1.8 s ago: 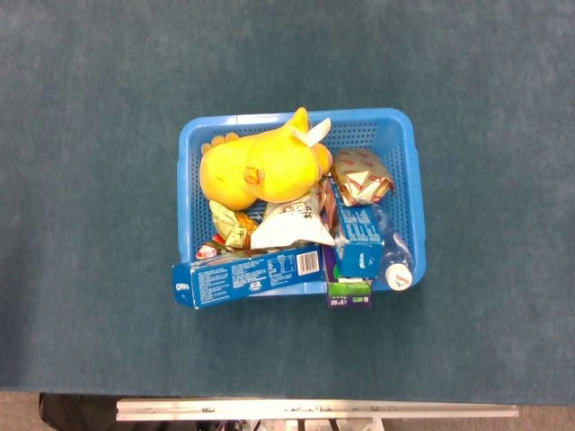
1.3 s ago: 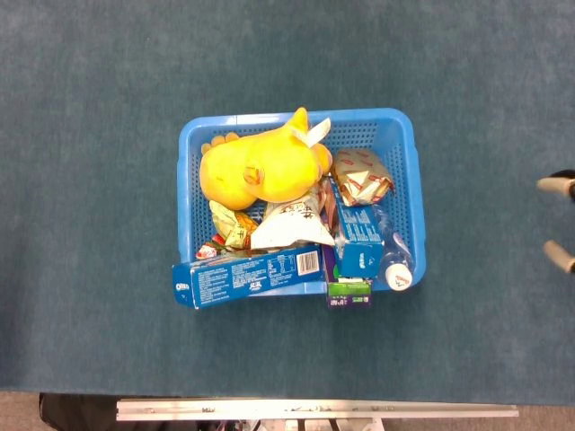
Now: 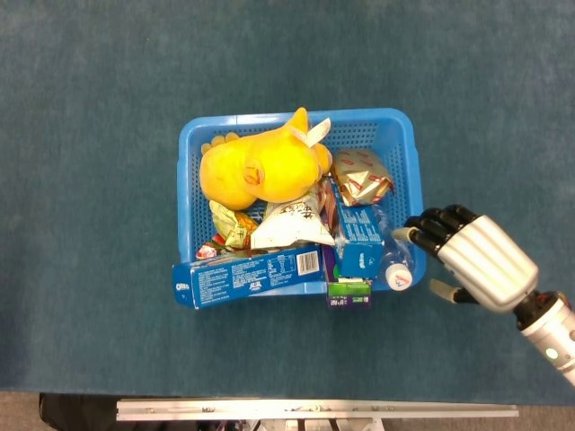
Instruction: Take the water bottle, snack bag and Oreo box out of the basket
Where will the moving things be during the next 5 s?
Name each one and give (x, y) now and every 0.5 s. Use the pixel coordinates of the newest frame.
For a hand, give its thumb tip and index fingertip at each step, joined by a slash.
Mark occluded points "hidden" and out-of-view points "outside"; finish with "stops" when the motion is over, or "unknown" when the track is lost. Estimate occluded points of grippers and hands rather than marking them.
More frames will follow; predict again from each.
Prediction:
clear plastic water bottle: (387, 242) (387, 242) (388, 244) (392, 245) (397, 241) (406, 222) (433, 200) (488, 191) (537, 184) (565, 196) (572, 217)
right robot hand: (432, 285)/(394, 233) (419, 286)/(385, 235) (405, 284)/(387, 241) (405, 278)/(388, 240) (409, 268)/(392, 231) (423, 253)/(408, 210) (456, 239)/(443, 189) (509, 231)/(499, 176) (555, 219)/(551, 164) outside outside

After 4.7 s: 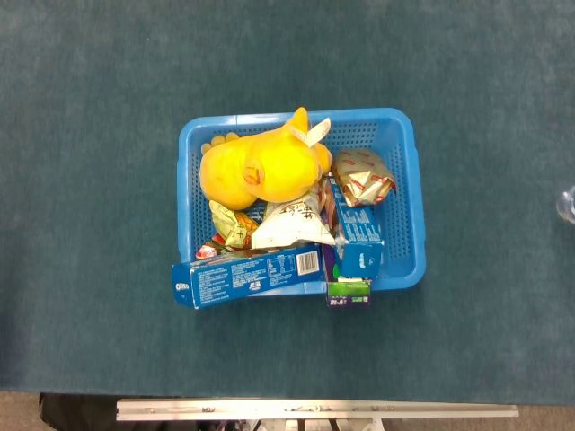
clear plastic water bottle: (573, 207) (571, 224) (565, 213) (566, 218) hidden (566, 224) stops
right robot hand: outside outside outside (546, 224)/(534, 147) (469, 214)/(440, 158) (433, 204)/(407, 154) (418, 209)/(402, 161) (407, 207)/(393, 159) (396, 204)/(384, 158) (387, 200)/(380, 162) (389, 197)/(385, 166)

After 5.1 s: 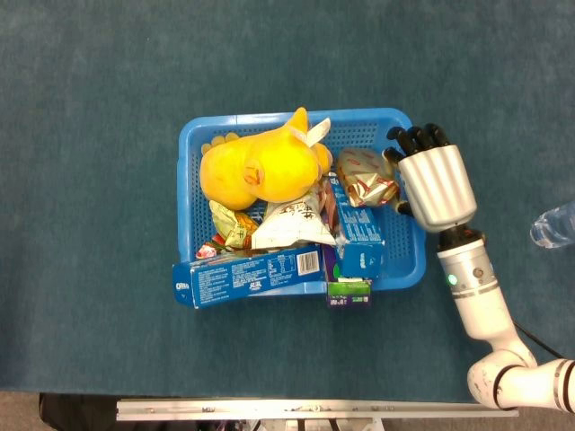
gold snack bag with red logos: (367, 177) (365, 177) (363, 175) (366, 166) (370, 150) (411, 150) (492, 175) (535, 214) (518, 237) (487, 232) (481, 231)
right robot hand: (390, 197)/(386, 167) (388, 193)/(384, 164) (385, 188)/(383, 164) (389, 185)/(386, 161) (398, 184)/(390, 151) (444, 195)/(431, 151) (526, 221)/(513, 172) (569, 245)/(561, 197) (563, 245)/(567, 208) (557, 235)/(552, 169) (558, 200)/(553, 128)

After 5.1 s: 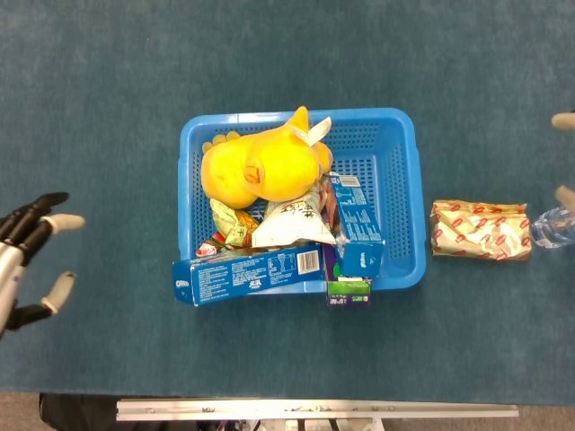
left robot hand: (69, 276)/(82, 221) (119, 277)/(133, 198) (141, 321)/(163, 223) (167, 338)/(197, 241) (181, 328)/(213, 236) (193, 318)/(226, 230) (207, 313)/(240, 230) (199, 304)/(224, 235) (201, 306)/(223, 253) (204, 305)/(226, 254) (201, 298)/(220, 249)
right robot hand: (558, 191)/(554, 120) (561, 153)/(558, 79) (567, 144)/(567, 68) (573, 142)/(573, 68) outside outside outside outside outside outside outside

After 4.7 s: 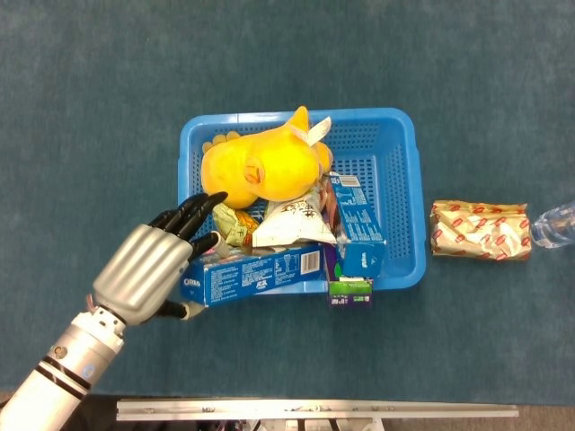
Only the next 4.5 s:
blue Oreo box: (251, 273) (243, 268) (237, 260) (229, 235) (160, 184) (66, 164) (34, 187) (55, 222) (57, 231) (56, 232)
left robot hand: (206, 304)/(226, 253) (198, 294)/(216, 246) (189, 281)/(205, 234) (173, 255)/(187, 205) (119, 218)/(123, 163) outside outside outside (17, 215)/(13, 159) (4, 235)/(3, 179)

